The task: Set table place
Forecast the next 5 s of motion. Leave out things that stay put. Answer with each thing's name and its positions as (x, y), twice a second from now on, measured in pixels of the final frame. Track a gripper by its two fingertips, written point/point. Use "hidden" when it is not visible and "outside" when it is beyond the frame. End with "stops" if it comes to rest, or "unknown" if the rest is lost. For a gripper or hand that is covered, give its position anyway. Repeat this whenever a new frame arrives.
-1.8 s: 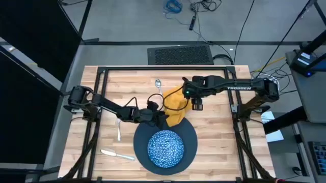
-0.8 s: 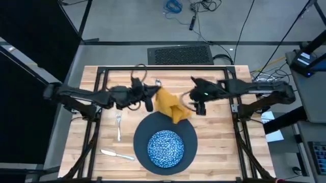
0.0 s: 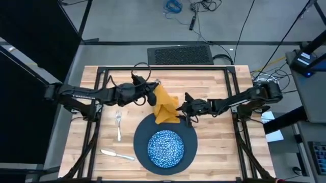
right gripper: (176, 117)/(176, 109) (171, 108)/(173, 100) (169, 101)/(172, 93) (165, 107)/(168, 99) (160, 114)/(162, 107) (156, 114)/(158, 106) (156, 111)/(158, 105) (156, 112)/(158, 106) (155, 111)/(156, 106) (157, 115)/(158, 110) (157, 113)/(158, 109)

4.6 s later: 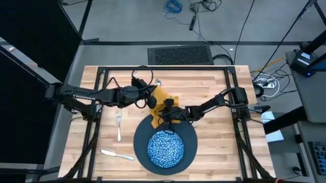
left gripper: (157, 86)/(157, 85) (159, 87)/(158, 86) (159, 88)/(158, 87) (159, 90)/(157, 88) (159, 91)/(156, 89) (159, 94)/(155, 91) (160, 98)/(156, 95) (165, 101)/(160, 97) (165, 107)/(162, 100) (161, 112)/(159, 104) (158, 117)/(157, 109)
right gripper: (157, 116)/(158, 111) (157, 112)/(158, 108) (158, 109)/(159, 106) (162, 109)/(163, 106) (166, 109)/(167, 107) (176, 101)/(176, 99) (188, 91)/(188, 89) (189, 94)/(189, 92) (193, 94)/(193, 93) stops

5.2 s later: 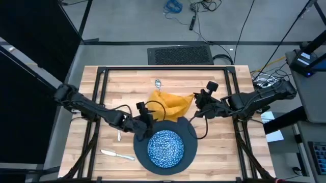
yellow cloth napkin: (169, 106) (169, 106) (169, 106) (170, 106) (169, 106) (169, 106) (170, 104) (174, 94) (170, 83) (167, 83) (168, 91)
left gripper: (157, 119)/(156, 111) (165, 120)/(162, 112) (165, 111)/(160, 105) (162, 108)/(156, 100) (156, 107)/(151, 99) (152, 107)/(149, 103) (152, 100)/(150, 98) (142, 83)/(141, 81) (135, 67)/(133, 66) (134, 73)/(133, 71) (134, 89)/(132, 87)
right gripper: (193, 94)/(193, 93) (193, 94)/(193, 93) (193, 94)/(193, 93) (193, 94)/(193, 93) (193, 94)/(193, 93) (192, 94)/(192, 92) (195, 88)/(195, 86) (202, 73)/(203, 71) (200, 59)/(201, 57) (198, 61)/(198, 59) (201, 72)/(201, 69)

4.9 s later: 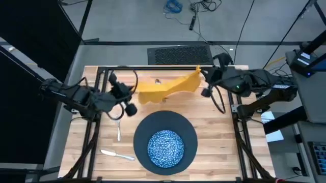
yellow cloth napkin: (169, 88) (167, 104) (170, 112) (173, 102) (175, 95) (176, 95) (176, 94) (177, 95) (177, 100) (177, 103) (177, 104)
left gripper: (135, 87)/(133, 85) (131, 99)/(128, 95) (135, 99)/(134, 95) (146, 91)/(144, 88) (146, 87)/(144, 85) (145, 86)/(143, 84) (145, 86)/(143, 84) (145, 87)/(143, 85) (145, 91)/(143, 89) (144, 97)/(143, 95) (144, 102)/(143, 100)
right gripper: (200, 70)/(200, 68) (207, 78)/(206, 75) (200, 79)/(200, 76) (200, 68)/(201, 65) (200, 62)/(201, 60) (198, 60)/(199, 58) (196, 61)/(198, 59) (196, 64)/(198, 62) (198, 73)/(199, 71) (200, 83)/(202, 81) (203, 92)/(204, 90)

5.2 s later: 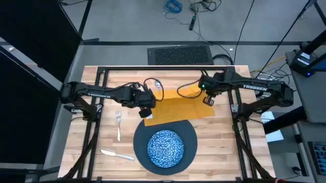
left gripper: (144, 104)/(143, 102) (145, 111)/(143, 109) (145, 117)/(144, 115) (146, 121)/(144, 119) (145, 123)/(143, 120) (151, 117)/(147, 114) (155, 114)/(151, 111) (155, 116)/(151, 114) (155, 119)/(152, 116) (155, 118)/(152, 116) (155, 104)/(151, 101)
right gripper: (204, 95)/(205, 93) (206, 105)/(207, 102) (207, 109)/(208, 107) (208, 112)/(209, 110) (207, 113)/(210, 110) (204, 113)/(209, 110) (203, 116)/(208, 113) (201, 115)/(206, 112) (201, 111)/(205, 109) (198, 101)/(203, 99) (203, 103)/(208, 101)

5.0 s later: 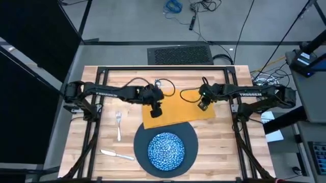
yellow cloth napkin: (177, 107) (177, 107) (177, 107) (176, 106) (175, 105) (174, 102) (174, 102) (175, 101) (178, 97) stops
left gripper: (155, 104)/(151, 101) (148, 94)/(143, 91) (144, 98)/(141, 95) (144, 101)/(141, 99) (144, 103)/(142, 101) (145, 106)/(142, 104) (146, 107)/(143, 105) (147, 107)/(145, 105) (148, 107)/(145, 105) (145, 105)/(143, 103) (145, 104)/(142, 102)
right gripper: (203, 103)/(208, 101) (205, 115)/(209, 112) (207, 118)/(210, 116) (208, 117)/(210, 115) (207, 112)/(209, 110) (206, 102)/(208, 100) (202, 101)/(206, 99) (202, 103)/(204, 101) (196, 96)/(199, 94) (182, 106)/(185, 103) (168, 120)/(172, 117)

